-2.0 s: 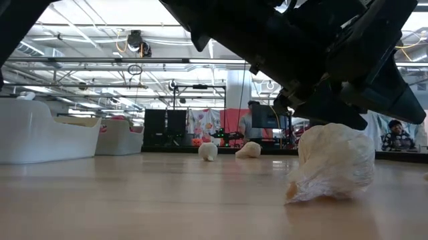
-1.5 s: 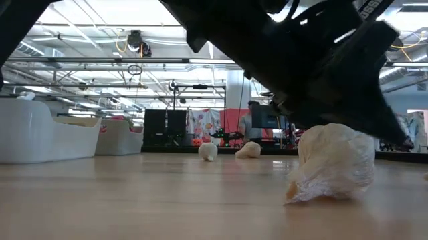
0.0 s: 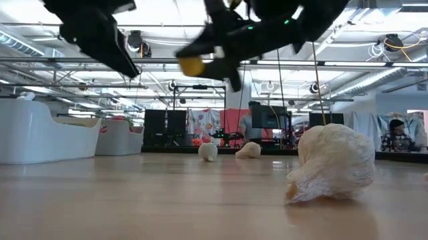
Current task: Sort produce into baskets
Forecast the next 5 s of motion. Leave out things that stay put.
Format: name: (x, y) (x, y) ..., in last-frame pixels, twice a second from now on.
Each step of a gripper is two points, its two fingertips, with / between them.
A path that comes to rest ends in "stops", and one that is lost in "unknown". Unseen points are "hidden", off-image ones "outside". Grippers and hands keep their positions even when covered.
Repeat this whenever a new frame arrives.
small yellow produce piece: (191, 65) (142, 81) (92, 97) (53, 109) hidden hidden hidden hidden hidden hidden hidden
robot's left gripper: (139, 74)/(136, 76) (117, 44)/(128, 38) (115, 53)/(126, 48) (114, 56)/(125, 52) (116, 61)/(126, 60) (134, 64)/(143, 59) (143, 70)/(149, 67) (148, 64)/(156, 58) stops
robot's right gripper: (176, 59)/(184, 74) (76, 65)/(91, 80) (22, 90)/(49, 106) (44, 100)/(74, 117) (106, 55)/(124, 77) (297, 62)/(283, 85) outside outside outside outside outside

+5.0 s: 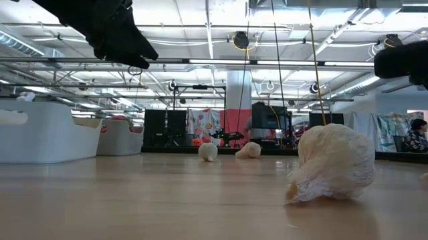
yellow lemon: hidden hidden hidden hidden (296, 26) (250, 31) (243, 44) (231, 41) (228, 40) (215, 51) (167, 67)
robot's left gripper: (150, 66)/(158, 57) (151, 65)/(160, 54) (151, 65)/(160, 53) (153, 64)/(163, 51) (211, 40)/outside (225, 56)/(236, 8) (234, 54)/(246, 11) (235, 60)/(248, 20) (238, 55)/(247, 22) (239, 53)/(247, 23) (172, 79)/(179, 63)
robot's right gripper: outside outside outside outside (289, 34)/(272, 24) (246, 44)/(243, 37) (241, 56)/(239, 50) (225, 47)/(224, 42) (223, 46)/(222, 41) (225, 49)/(222, 43) (268, 61)/(260, 53)

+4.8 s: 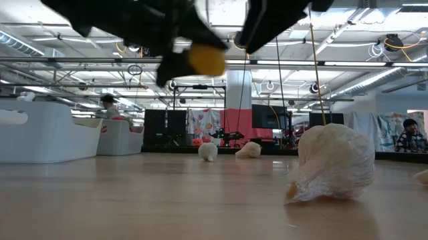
yellow lemon: (206, 59) (109, 78) (51, 89) hidden hidden hidden hidden hidden hidden hidden hidden
robot's left gripper: (218, 70)/(227, 47) (95, 94)/(103, 84) (58, 106)/(68, 104) (92, 98)/(105, 92) (121, 107)/(130, 101) (99, 134)/(99, 134) (69, 134)/(69, 134) (182, 98)/(183, 97) (203, 126)/(210, 128) (208, 149)/(215, 151) (208, 152)/(214, 155)
robot's right gripper: (247, 53)/(240, 46) (274, 63)/(267, 55) (274, 62)/(268, 56) (288, 62)/(281, 55) (293, 55)/(286, 48) (292, 52)/(287, 46) (286, 50)/(282, 45) (316, 34)/(312, 25) (360, 56)/(355, 47) (351, 84)/(350, 71) (350, 84)/(350, 72)

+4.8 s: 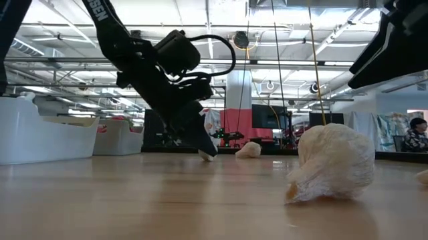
white garlic bulb: (208, 152) (208, 152) (200, 111) (42, 58) hidden hidden hidden hidden hidden hidden hidden
robot's left gripper: (208, 152)/(215, 155) (209, 153)/(213, 154) (213, 121)/(214, 118) (6, 51)/outside outside outside outside outside outside outside (394, 113)/outside
robot's right gripper: (350, 84)/(350, 71) (349, 69)/(348, 61) (369, 65)/(364, 62) (368, 63)/(361, 61) (367, 64)/(357, 60) (366, 63)/(355, 59) (360, 60)/(351, 56) (413, 47)/(394, 56) (425, 36)/(399, 48) (414, 32)/(391, 43) (408, 29)/(386, 39)

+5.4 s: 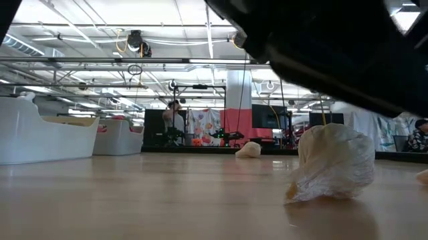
papery garlic bulb: (332, 163) (331, 163) (328, 161) (331, 157) (256, 106) (49, 33) hidden hidden hidden hidden hidden
robot's left gripper: (403, 107)/outside (365, 122)/(410, 137) (331, 155)/(363, 181) (333, 159)/(360, 181) (311, 111)/(321, 103) (60, 45)/(23, 35) outside outside outside outside outside

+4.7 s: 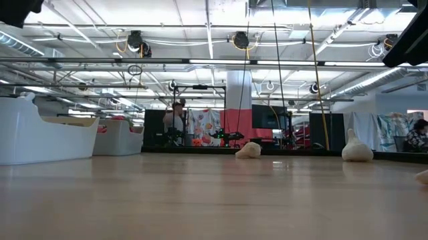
beige garlic bulb: (423, 177) (423, 177) (423, 177) (423, 177) (423, 177) (423, 177) (418, 160) (413, 142) (196, 64) (53, 55) hidden
robot's left gripper: outside outside outside outside (403, 90)/outside (414, 174)/outside (424, 190)/outside (423, 175)/(425, 175) (168, 31)/(168, 31) outside outside
robot's right gripper: (407, 60)/(385, 64) (407, 61)/(384, 64) (406, 61)/(384, 63) (408, 60)/(385, 64) outside outside outside outside outside outside outside

